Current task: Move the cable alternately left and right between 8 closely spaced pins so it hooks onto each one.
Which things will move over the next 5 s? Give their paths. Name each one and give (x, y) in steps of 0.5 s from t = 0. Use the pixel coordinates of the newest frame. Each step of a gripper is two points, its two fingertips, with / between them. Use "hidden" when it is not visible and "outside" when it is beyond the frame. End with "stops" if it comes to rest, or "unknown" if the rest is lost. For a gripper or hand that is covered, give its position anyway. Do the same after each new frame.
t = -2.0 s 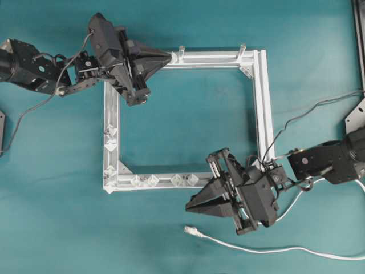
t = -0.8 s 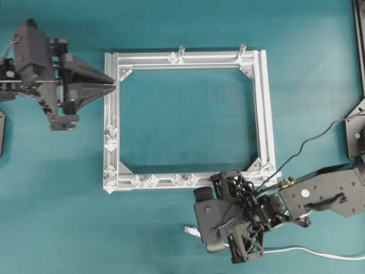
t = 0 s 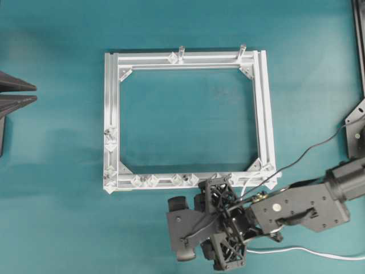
white cable: (297, 220) (297, 220) (297, 220) (297, 219) (298, 219) (301, 220) (304, 221) (305, 221) (306, 219) (306, 215) (303, 211)
left gripper: (36, 88)/(37, 98) (36, 92)/(37, 101) (37, 93)/(38, 102) stops
right gripper: (206, 220)/(211, 242) (203, 219)/(207, 242) (203, 223)/(206, 237) (203, 227)/(205, 234) (212, 226)/(213, 231) (227, 224)/(226, 227) (242, 221)/(239, 224) (248, 215)/(244, 217) (251, 196)/(246, 197) (250, 177)/(246, 178) (250, 163)/(245, 164)

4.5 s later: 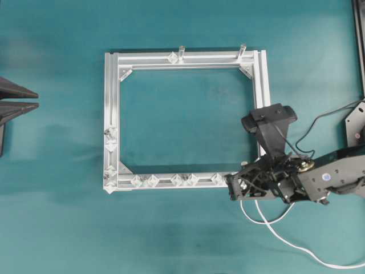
white cable: (306, 215) (303, 211) (301, 207) (297, 202) (288, 199) (285, 199) (289, 205) (289, 206) (288, 205) (287, 205) (282, 203)
right gripper: (250, 177)/(246, 178) (250, 163)/(245, 164) (249, 148)/(245, 149) (242, 137)/(237, 137) (217, 136)/(212, 136) (207, 144)/(203, 145) (208, 171)/(203, 173) (210, 181)/(206, 182) (211, 191)/(207, 192) (213, 200)/(208, 202) (208, 211)/(203, 213)

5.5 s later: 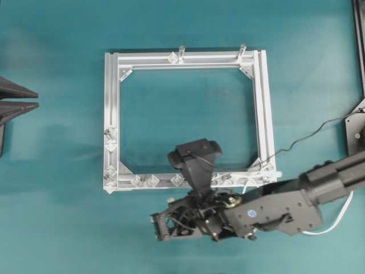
white cable: (273, 200) (269, 199) (269, 198) (270, 198) (270, 197) (270, 197) (268, 194) (264, 190) (256, 186) (252, 186) (253, 191)
right gripper: (179, 214)/(175, 215) (169, 214)/(165, 216) (167, 202)/(163, 204) (168, 186)/(163, 188) (168, 179)/(163, 181) (167, 177)/(163, 179) (161, 151)/(157, 152) (156, 141)/(151, 143) (141, 138)/(136, 140) (129, 148)/(124, 149) (130, 168)/(125, 170)

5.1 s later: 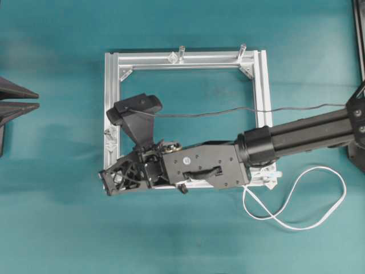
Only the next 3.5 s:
white cable: (254, 192) (254, 193) (252, 192) (246, 192) (240, 191) (234, 191) (225, 190) (216, 188)
right gripper: (130, 172)/(125, 174) (129, 177)/(125, 179) (128, 178)/(123, 180) (124, 189)/(120, 191) (121, 201)/(116, 203) (115, 210)/(110, 213) (98, 208)/(93, 211) (82, 194)/(77, 196)

